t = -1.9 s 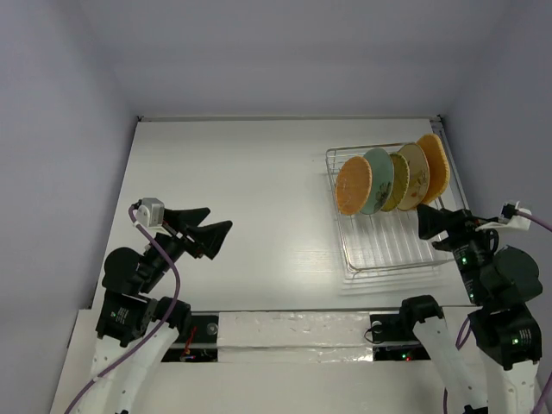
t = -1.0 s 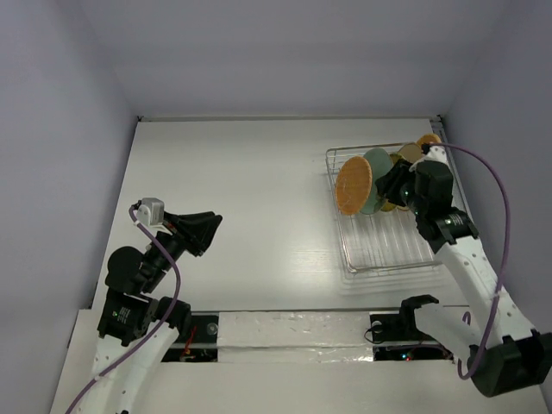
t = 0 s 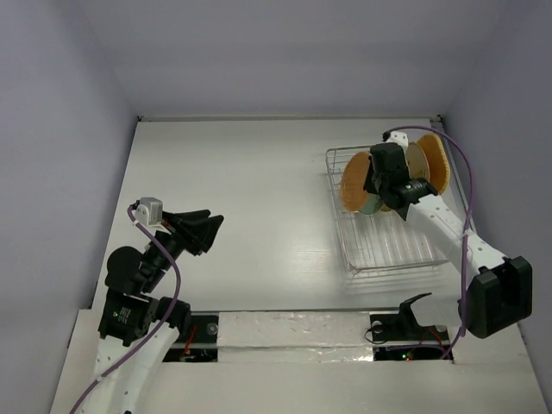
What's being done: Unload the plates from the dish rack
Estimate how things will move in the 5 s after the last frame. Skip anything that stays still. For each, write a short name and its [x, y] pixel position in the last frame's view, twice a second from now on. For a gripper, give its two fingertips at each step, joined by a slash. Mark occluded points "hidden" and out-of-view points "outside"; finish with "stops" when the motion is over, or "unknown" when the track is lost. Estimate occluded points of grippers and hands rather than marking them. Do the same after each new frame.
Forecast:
round orange woven plate: [357, 182] [343, 135] [222, 176] [204, 193] [207, 196] stops
green flower plate: [373, 181] [373, 181] [373, 181] [373, 181] [373, 181] [373, 181] [372, 180] [371, 178] [369, 171] [363, 154] [291, 226]
right gripper: [364, 185]/[367, 188] [359, 141]/[361, 154] [238, 174]/[240, 179] [217, 190]/[220, 193] [219, 190]/[237, 194] [327, 161]/[331, 177] [362, 165]/[364, 178] [373, 179]/[378, 186] [377, 177]/[380, 183] [380, 163]/[384, 175] [309, 222]/[313, 226]

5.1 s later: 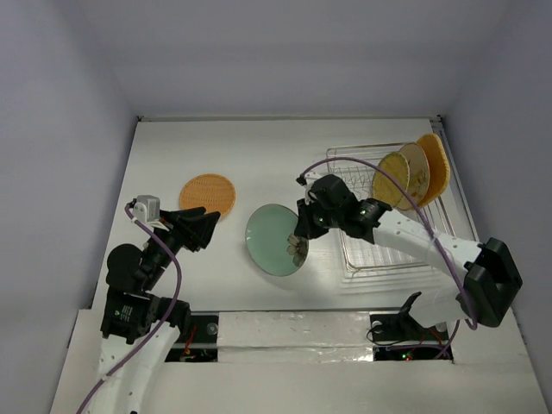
round yellow-green woven plate: [391, 182] [391, 182] [391, 182] [391, 182] [391, 182] [391, 182] [392, 181] [392, 170] [354, 144] [237, 169] [206, 186]
right gripper: [295, 233]/[299, 236] [289, 235]/[294, 238] [294, 238]/[298, 242] [307, 224]/[312, 231] [328, 192]/[331, 208] [391, 187]/[400, 196] [391, 188]/[400, 195] [393, 181]/[396, 185] [366, 164]/[367, 170] [254, 168]/[258, 173] [219, 184]/[227, 188]

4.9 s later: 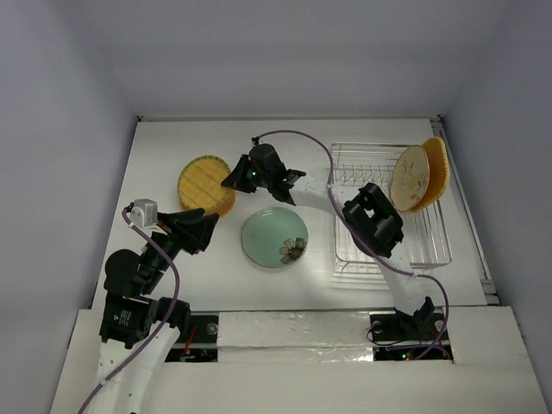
round yellow-green woven plate: [205, 184] [208, 193] stops
beige bird plate: [410, 179] [410, 179] [410, 179] [410, 179] [410, 179] [412, 176] [404, 170] [326, 161] [276, 214] [269, 228] [272, 231]
right gripper: [221, 183]/[224, 186] [214, 190]/[235, 197] [262, 177]/[270, 187] [356, 176]/[364, 186] [406, 179]/[416, 186] [412, 179]/[416, 183] [409, 176]/[413, 180] [347, 168]/[353, 175] [296, 212]/[301, 216] [289, 224]/[293, 227] [287, 228]/[302, 228]

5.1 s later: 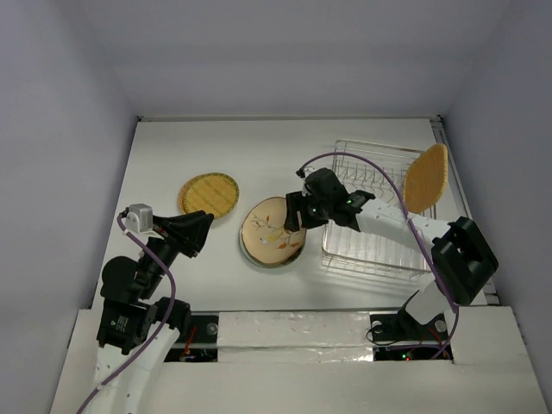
square orange woven plate: [426, 179] [430, 174] [430, 174] [430, 174] [430, 174] [431, 172] [435, 167] [437, 147] [372, 124] [234, 160] [203, 193]
left gripper: [204, 211]/[213, 215] [204, 211]/[213, 215] [204, 211]/[212, 215] [203, 216]/[208, 219] [201, 219]/[207, 223] [201, 220]/[208, 223] [200, 220]/[207, 223] [200, 220]/[207, 223] [197, 219]/[206, 223] [192, 216]/[201, 219] [190, 214]/[200, 216]
right gripper: [286, 229]/[304, 228] [291, 234]/[312, 231] [352, 175]/[355, 195] [422, 177]/[437, 189] [425, 180]/[439, 189] [428, 176]/[436, 183] [433, 173]/[437, 178] [438, 159]/[440, 164] [388, 139]/[389, 148] [256, 160]/[259, 163] [223, 190]/[230, 195]

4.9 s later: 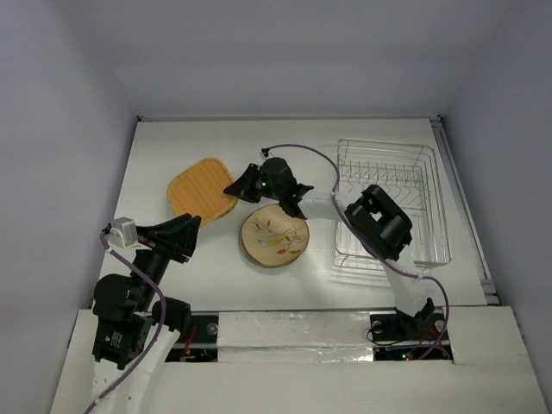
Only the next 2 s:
left gripper: [190, 214]/[200, 216] [189, 213]/[200, 216] [185, 212]/[204, 215] [182, 210]/[210, 213] [181, 210]/[210, 212]
right gripper: [223, 191]/[227, 193] [221, 190]/[241, 200] [228, 191]/[251, 200] [258, 193]/[266, 200] [329, 173]/[344, 204]

